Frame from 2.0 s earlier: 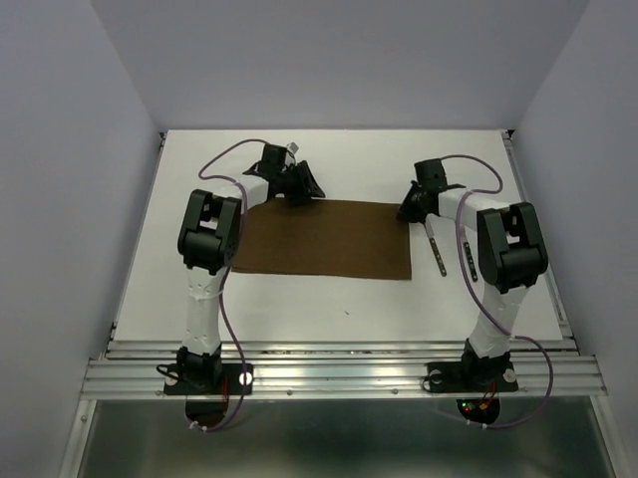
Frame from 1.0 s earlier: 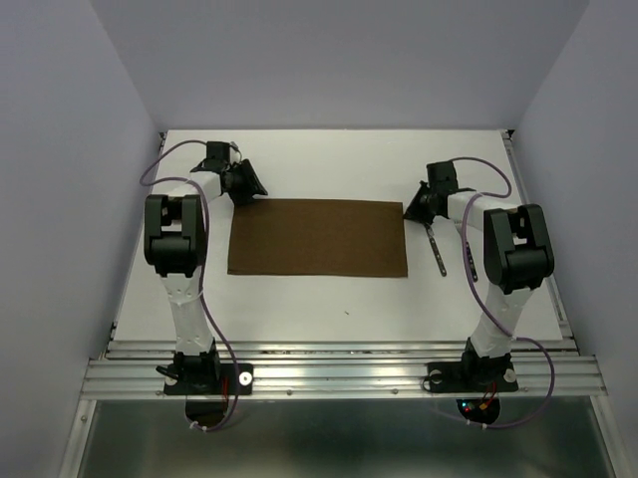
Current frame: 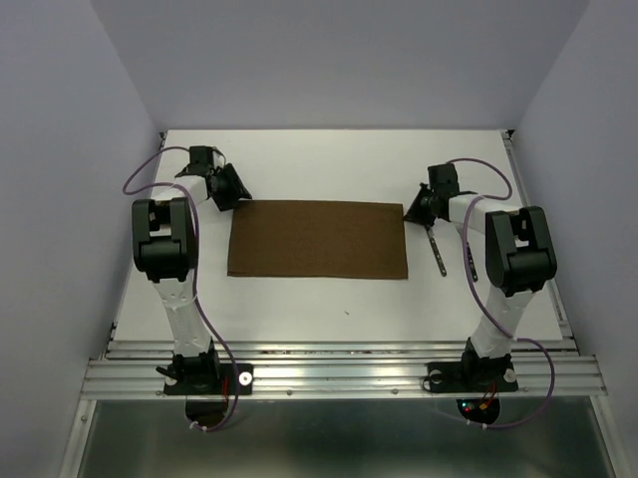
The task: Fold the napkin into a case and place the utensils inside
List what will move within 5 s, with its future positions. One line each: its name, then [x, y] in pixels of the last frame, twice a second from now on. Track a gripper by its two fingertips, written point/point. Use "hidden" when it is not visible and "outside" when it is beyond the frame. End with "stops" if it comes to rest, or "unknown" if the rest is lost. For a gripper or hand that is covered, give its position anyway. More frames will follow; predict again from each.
brown cloth napkin: [318, 240] [318, 240] [318, 240] [318, 240] [319, 240] [321, 241] [325, 241] [326, 239] [330, 238] [340, 239] [344, 240]
robot's left gripper: [238, 205]/[250, 197] [224, 185]/[237, 177] [220, 235]/[236, 225] [220, 243]/[235, 235] [233, 240]/[241, 237] [237, 239]/[237, 239] [247, 233]/[247, 233] [250, 223]/[250, 223] [263, 213]/[263, 213] [304, 206]/[304, 206] [339, 216]/[339, 216]
robot's right gripper: [408, 218]/[408, 218] [427, 192]/[428, 193] [423, 234]/[425, 235] [421, 238]/[424, 239] [421, 238]/[424, 239] [420, 251]/[423, 252] [410, 256]/[412, 257] [407, 247]/[411, 249] [403, 246]/[404, 247] [397, 246]/[397, 246] [394, 247]/[394, 247]

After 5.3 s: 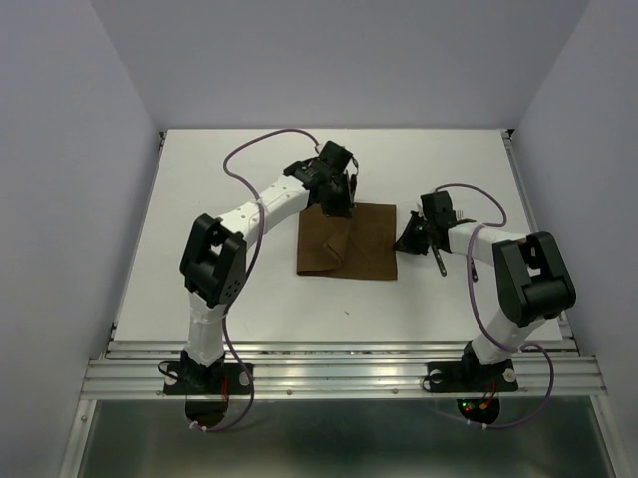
brown cloth napkin: [347, 240] [349, 241] [350, 241] [351, 241] [352, 241] [354, 242] [360, 242] [359, 241] [350, 242] [332, 244] [332, 244]
robot's left gripper: [351, 215]/[351, 215] [367, 219]/[367, 219] [374, 225]/[374, 225] [379, 227]/[379, 227] [380, 236]/[380, 236] [375, 236]/[386, 234] [366, 211]/[377, 209] [352, 226]/[362, 225] [338, 227]/[347, 226] [333, 229]/[342, 229] [357, 241]/[373, 244]
robot's right gripper: [393, 247]/[393, 247] [393, 247]/[393, 247] [393, 247]/[393, 247] [393, 247]/[393, 247] [392, 247]/[392, 247] [395, 249]/[395, 249] [403, 239]/[404, 240] [401, 246]/[409, 249] [383, 253]/[384, 253] [373, 248]/[386, 253] [408, 248]/[421, 256]

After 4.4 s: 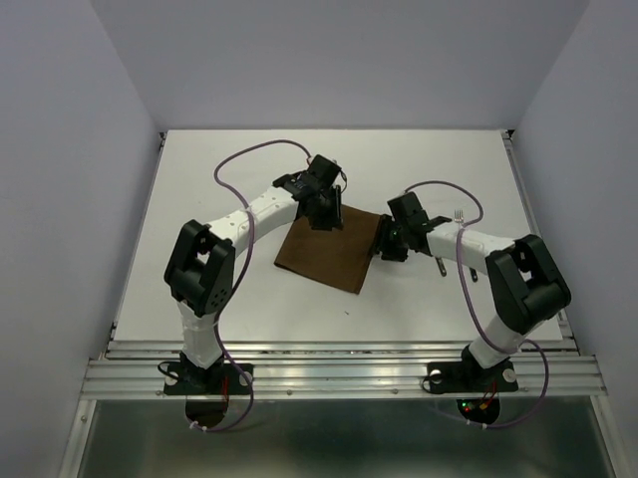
robot's left gripper: [333, 229]/[342, 228] [356, 239]/[370, 242] [358, 248]/[373, 252] [362, 251]/[372, 254] [367, 252]/[367, 252] [367, 253]/[372, 254] [369, 254]/[370, 255] [368, 255]/[371, 256] [369, 255]/[369, 255] [369, 245]/[369, 245] [369, 245]/[369, 245]
robot's right gripper: [370, 252]/[381, 256] [408, 247]/[421, 255] [410, 248]/[423, 255] [411, 247]/[424, 255] [410, 248]/[423, 255] [404, 257]/[417, 266] [405, 258]/[417, 267] [405, 259]/[417, 267] [402, 258]/[413, 266] [375, 258]/[384, 264] [373, 257]/[374, 257]

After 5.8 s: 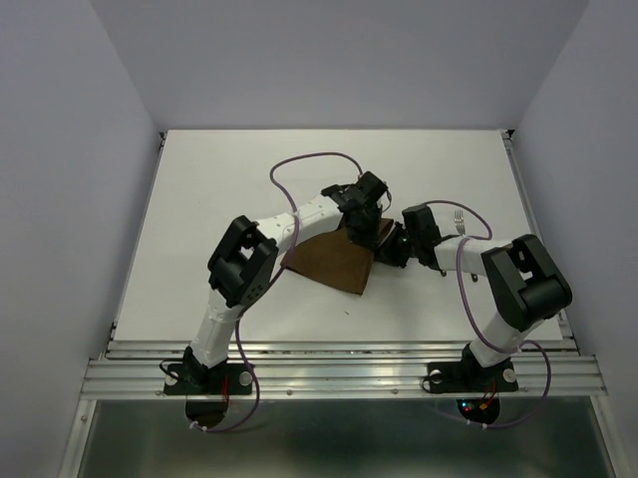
robot's left gripper: [374, 248]/[374, 248] [377, 243]/[377, 243] [378, 243]/[378, 243] [378, 242]/[378, 242] [371, 247]/[383, 247] [361, 236]/[378, 237] [309, 238]/[319, 237] [298, 257]/[302, 257] [295, 248]/[299, 248] [297, 266]/[298, 266] [289, 261]/[292, 261]
robot's right gripper: [371, 255]/[371, 255] [371, 255]/[371, 255] [377, 253]/[380, 255] [395, 245]/[405, 253] [419, 247]/[430, 258] [417, 240]/[427, 248] [386, 219]/[386, 219] [383, 223]/[383, 223] [380, 214]/[380, 214] [369, 270]/[369, 270] [375, 230]/[375, 230]

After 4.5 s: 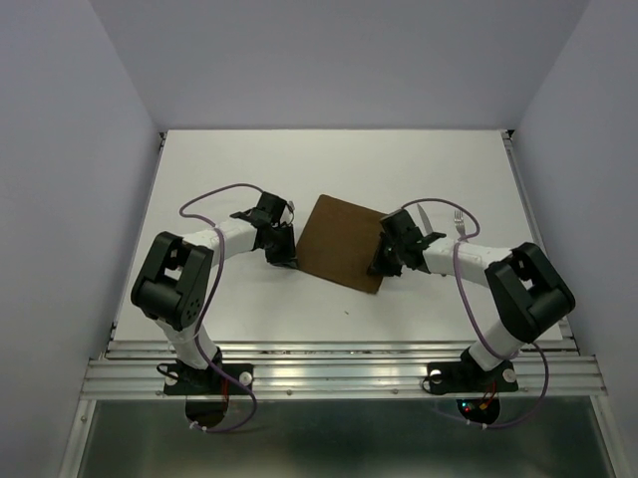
robot's left gripper: [297, 266]/[298, 266] [289, 261]/[292, 260] [309, 230]/[311, 230] [308, 266]/[310, 266] [314, 215]/[316, 214] [319, 217]/[320, 217] [298, 228]/[302, 228] [294, 265]/[297, 265] [294, 273]/[297, 272] [297, 272]/[299, 272] [304, 267]/[304, 267]
robot's right gripper: [369, 270]/[369, 270] [375, 230]/[375, 230] [393, 214]/[393, 214] [393, 219]/[393, 219] [396, 201]/[396, 202] [410, 238]/[410, 238] [390, 287]/[395, 289] [386, 291]/[395, 295] [387, 290]/[390, 291] stops

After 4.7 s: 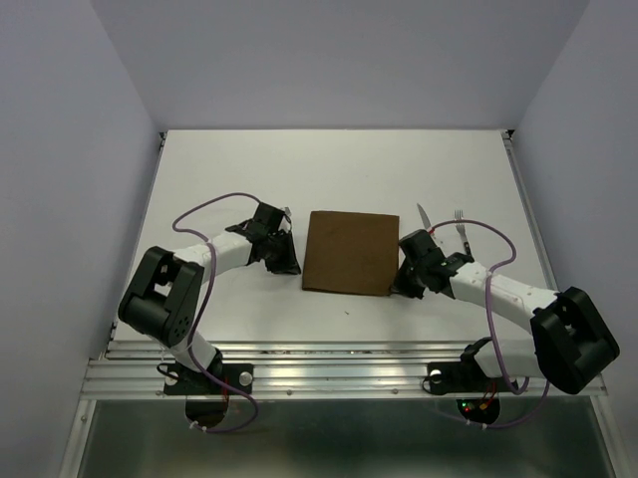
robot's left gripper: [297, 271]/[300, 271] [309, 276]/[309, 276] [310, 281]/[310, 281] [312, 282]/[312, 282] [313, 277]/[313, 277] [304, 255]/[304, 255] [294, 249]/[294, 249] [294, 250]/[294, 250] [294, 250]/[294, 250] [293, 253]/[293, 253] [292, 256]/[292, 256]
robot's right gripper: [392, 288]/[392, 288] [390, 287]/[393, 289] [392, 287]/[396, 289] [391, 286]/[398, 289] [392, 277]/[392, 277] [363, 242]/[363, 242] [344, 228]/[344, 228] [335, 221]/[335, 221] [331, 221]/[331, 221] [329, 220]/[329, 220] [325, 217]/[325, 217]

